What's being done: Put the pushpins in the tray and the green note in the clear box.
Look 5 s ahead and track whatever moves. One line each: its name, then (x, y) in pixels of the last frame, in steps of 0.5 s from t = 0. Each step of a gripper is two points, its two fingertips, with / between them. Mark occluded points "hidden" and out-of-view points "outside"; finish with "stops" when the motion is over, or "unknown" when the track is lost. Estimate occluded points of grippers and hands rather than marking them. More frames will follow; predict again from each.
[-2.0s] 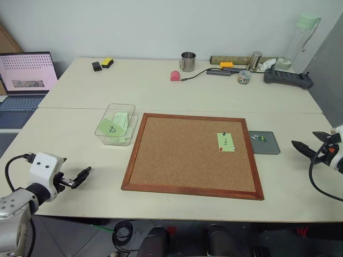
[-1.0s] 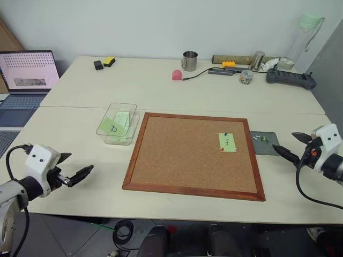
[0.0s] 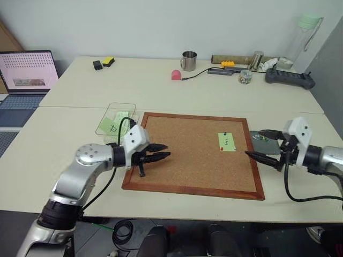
blue pushpin: (225, 134) (226, 134) (227, 134) (227, 134) (227, 130) (234, 123) (249, 131) (260, 142) hidden hidden hidden
left gripper: (171, 154)/(168, 147) (187, 153)/(186, 151) stops
right gripper: (245, 152)/(258, 132) (221, 137)/(234, 122) (220, 137)/(229, 127) (225, 134)/(226, 132) (225, 130)/(226, 128) (232, 123)/(233, 122) (246, 131)/(252, 128) (257, 143)/(269, 138) (230, 151)/(237, 141) (229, 148)/(234, 143) (233, 142)/(235, 140)

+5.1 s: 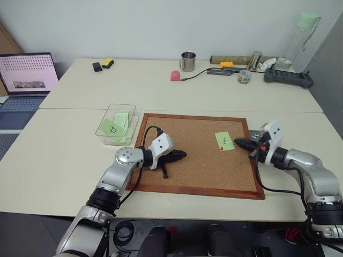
white pushpin: (236, 141) hidden hidden hidden (265, 146) (265, 146) (265, 146) hidden hidden hidden hidden
red pushpin: (221, 148) (221, 148) (221, 148) (221, 148) (221, 148) (221, 148) (220, 143) (219, 135) (213, 137) (208, 138) (206, 138)
green note: (225, 141) (224, 141) (224, 141) (224, 141) (224, 141) (224, 140) (223, 135) (222, 125) (214, 125) (209, 125) (207, 126)
left gripper: (186, 154)/(185, 153) (186, 154)/(185, 153) (186, 155)/(185, 153) (186, 155)/(185, 153) (186, 155)/(185, 153) (186, 155)/(185, 154) (186, 153)/(184, 151) (190, 140)/(186, 137) (207, 131)/(205, 129) (210, 126)/(210, 125) (208, 128)/(207, 127)
right gripper: (234, 141)/(235, 139) (248, 140)/(252, 138) (257, 142)/(263, 138) (236, 143)/(247, 132) (217, 151)/(225, 140) (217, 148)/(221, 144) (218, 143)/(219, 141) (217, 136)/(218, 134) (210, 138)/(211, 136) (206, 139)/(207, 137) (204, 140)/(205, 137)

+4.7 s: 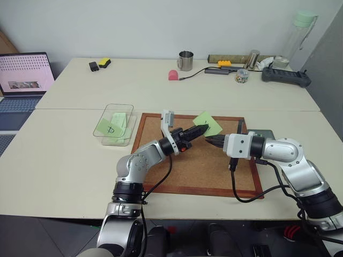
red pushpin: (207, 138) (206, 139) (225, 125) (241, 131) (256, 137) hidden (261, 139) (261, 139) hidden (259, 138) (259, 138)
green note: (207, 125) (207, 127) (203, 131) (201, 127) (198, 123) (153, 108) (110, 100) (115, 108) (122, 112) stops
left gripper: (208, 126)/(208, 125) (207, 130)/(206, 128) (204, 132)/(204, 131) (202, 128)/(201, 127) (199, 124)/(199, 123) (154, 109)/(154, 108) (112, 102)/(111, 100) (114, 106)/(107, 103) (115, 112)/(97, 101) (107, 126)/(88, 112) (88, 138)/(70, 124)
right gripper: (205, 139)/(206, 137) (203, 140)/(204, 138) (223, 126)/(223, 124) (238, 132)/(246, 126) (253, 138)/(268, 129) (234, 130)/(246, 112) (213, 129)/(220, 106) (211, 134)/(215, 110) (217, 138)/(223, 116) (236, 145)/(243, 123) (263, 146)/(271, 125)

